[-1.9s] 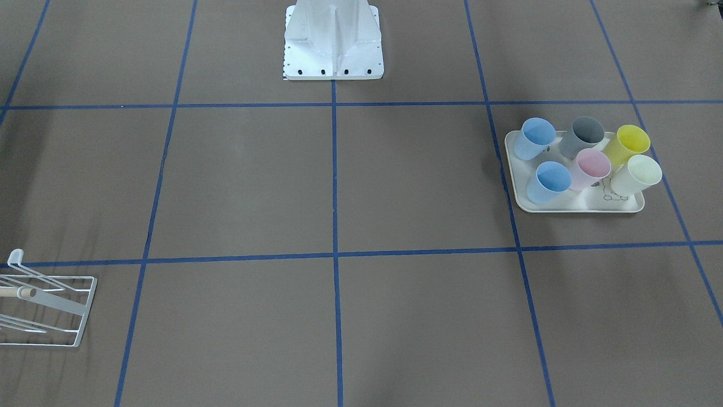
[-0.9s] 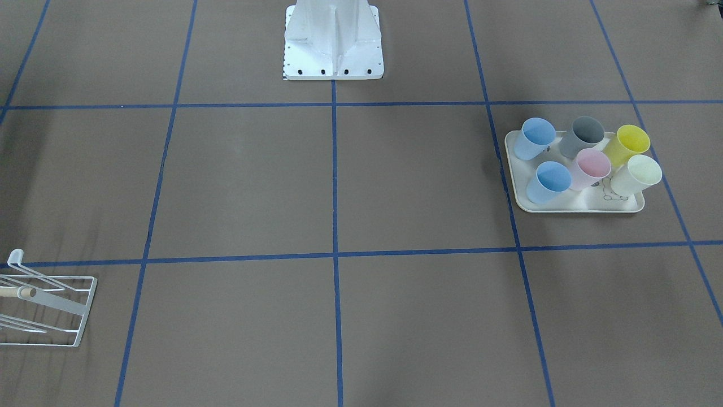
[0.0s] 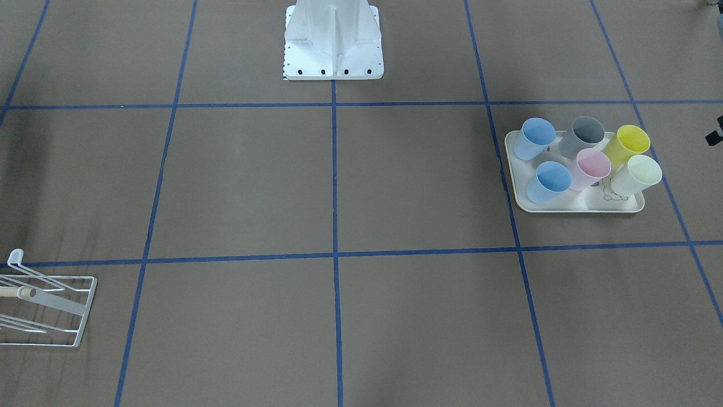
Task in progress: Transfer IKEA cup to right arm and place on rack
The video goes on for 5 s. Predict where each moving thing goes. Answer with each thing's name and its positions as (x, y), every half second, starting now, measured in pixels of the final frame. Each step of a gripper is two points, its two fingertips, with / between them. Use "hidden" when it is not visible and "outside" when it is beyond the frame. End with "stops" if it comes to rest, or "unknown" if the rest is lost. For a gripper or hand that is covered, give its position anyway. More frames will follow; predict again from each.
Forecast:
yellow cup: (626, 146) (626, 146) (626, 146) (626, 146) (626, 146) (626, 146) (626, 146) (636, 138) (651, 126) (679, 121) (698, 125)
robot's left gripper: outside/(711, 142) (703, 118)/(670, 119) (689, 132)/(656, 133) (673, 139)/(640, 138) (666, 139)/(633, 138) (659, 140)/(631, 139) (649, 140)/(626, 139) (636, 140)/(634, 140) (659, 128)/(658, 128) (702, 106)/(700, 106) outside
robot's right gripper: outside outside outside outside outside outside outside (10, 192)/outside (73, 192)/(17, 212) (123, 202)/(64, 221) (141, 216)/(85, 233)

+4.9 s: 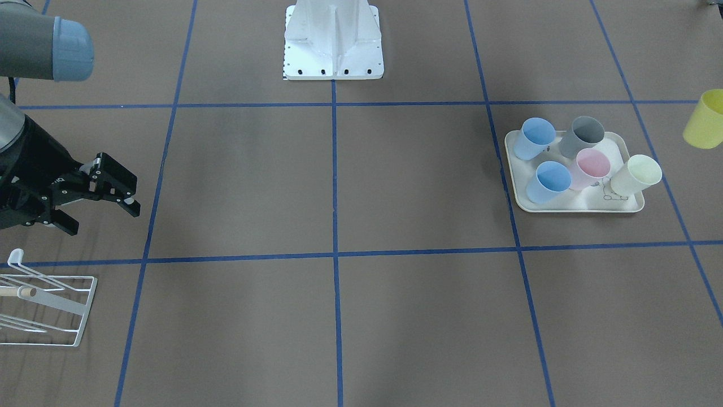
yellow cup: (706, 119) (671, 148) (635, 177) (581, 174) (519, 157) (459, 141) (418, 129) (380, 119) (365, 117) (352, 118) (340, 123)
robot's left gripper: outside outside (654, 169)/(653, 169) (598, 177)/(598, 177) (535, 166)/(535, 166) (447, 132)/(447, 131) (393, 112)/(393, 111) (378, 121)/(378, 121) (362, 119)/(362, 119) (349, 119)/(350, 118) (335, 124)/(335, 123)
robot's right gripper: (138, 210)/(81, 228) (162, 232)/(109, 246) (210, 244)/(161, 253) (245, 240)/(209, 249) (267, 208)/(246, 220) (289, 173)/(280, 192) (306, 148)/(298, 171) (314, 142)/(306, 165) stops

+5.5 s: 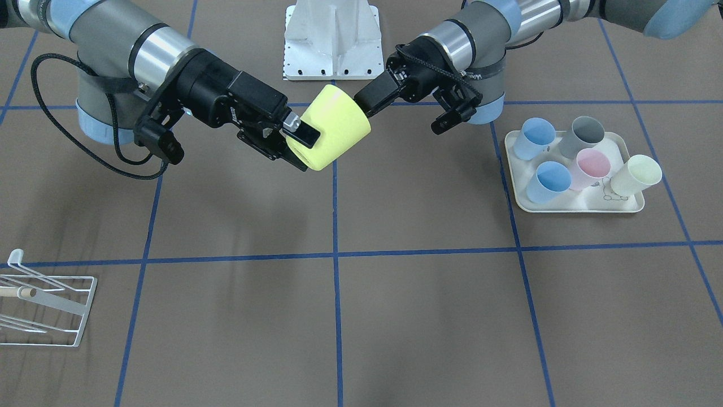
yellow cup: (329, 128) (324, 132) (319, 136) (305, 146) (224, 193) (143, 240) hidden hidden hidden hidden hidden
robot's left gripper: (327, 130)/(327, 129) (318, 136)/(318, 135) (318, 138)/(318, 138) (323, 148)/(328, 140) (332, 149)/(342, 132) (354, 162)/(358, 140) (381, 159)/(373, 131) (417, 134)/(391, 111) (471, 126)/(439, 111) (479, 126)/(446, 112) (479, 127)/(446, 114)
robot's right gripper: (318, 141)/(311, 164) (318, 141)/(311, 164) (321, 145)/(314, 164) (317, 152)/(311, 169) (280, 176)/(276, 193) (188, 240)/(177, 255) (27, 291)/(4, 301) outside outside outside outside

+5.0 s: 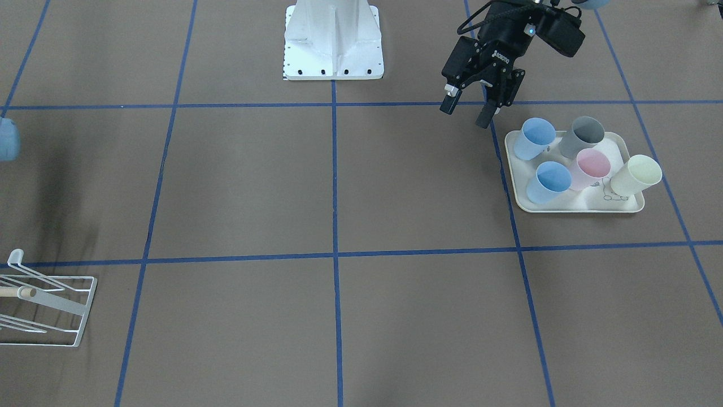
robot's left gripper: (479, 127)/(446, 114) (479, 128)/(447, 115) (479, 129)/(446, 116) (480, 130)/(447, 118) (480, 135)/(447, 123) (480, 136)/(447, 125) (480, 135)/(447, 124) (485, 134)/(452, 123) (572, 143)/(534, 139) (658, 120)/(618, 120) (661, 121)/(626, 126)
robot's right gripper: outside outside outside outside outside outside outside outside outside (17, 206)/outside (126, 166)/(98, 182)

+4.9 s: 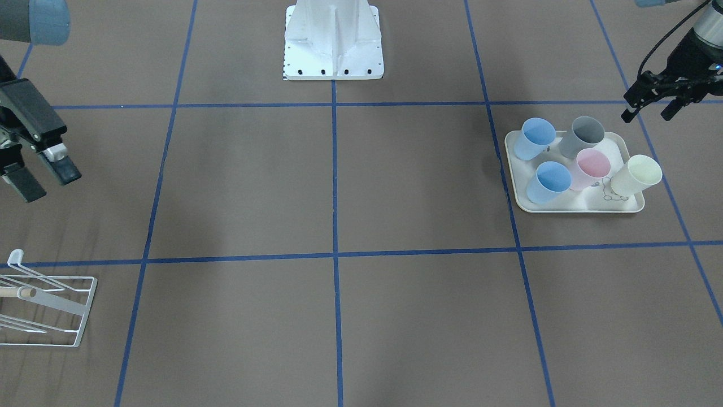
grey cup: (582, 137) (582, 137) (582, 137) (582, 137) (582, 137) (582, 137) (582, 137) (588, 130) (636, 105) (681, 82) (677, 90)
robot's left gripper: (663, 121)/(627, 124) (632, 119)/(599, 126) (623, 118)/(591, 126) (622, 121)/(591, 128) (617, 121)/(585, 128) (610, 125)/(587, 131) (601, 130)/(587, 133) (599, 127)/(597, 128) (653, 111)/(652, 112) (698, 74)/(697, 74) (697, 79)/(696, 79)
robot's right gripper: (105, 172)/(75, 189) (177, 149)/(153, 168) (205, 139)/(182, 161) (217, 139)/(193, 161) (225, 139)/(201, 161) (233, 140)/(208, 161) (233, 140)/(208, 161) (234, 139)/(209, 161) (235, 139)/(210, 161) (241, 136)/(216, 158) (255, 128)/(229, 151)

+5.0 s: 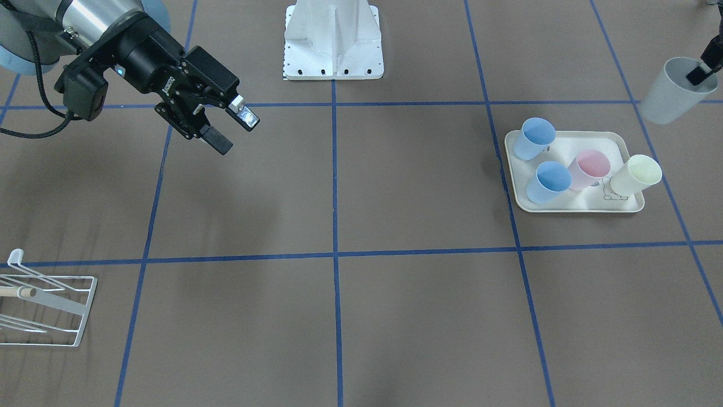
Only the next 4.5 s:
grey cup: (677, 90) (649, 108) (636, 135) (602, 173) (577, 164) (525, 133) (483, 116) (452, 112) (420, 108) (400, 100)
robot's left gripper: (694, 80)/(692, 80) (655, 105)/(655, 105) (645, 141)/(645, 141) (601, 168)/(601, 168) (582, 152)/(583, 152) (511, 126)/(512, 125) (452, 109)/(452, 108) (420, 107)/(421, 107) (411, 108)/(411, 107) (398, 102)/(398, 102)
robot's right gripper: (256, 128)/(231, 150) (311, 110)/(285, 134) (366, 79)/(345, 107) (372, 75)/(354, 105) (371, 72)/(355, 102) (373, 68)/(360, 97) (369, 73)/(357, 103) (383, 87)/(368, 114) stops

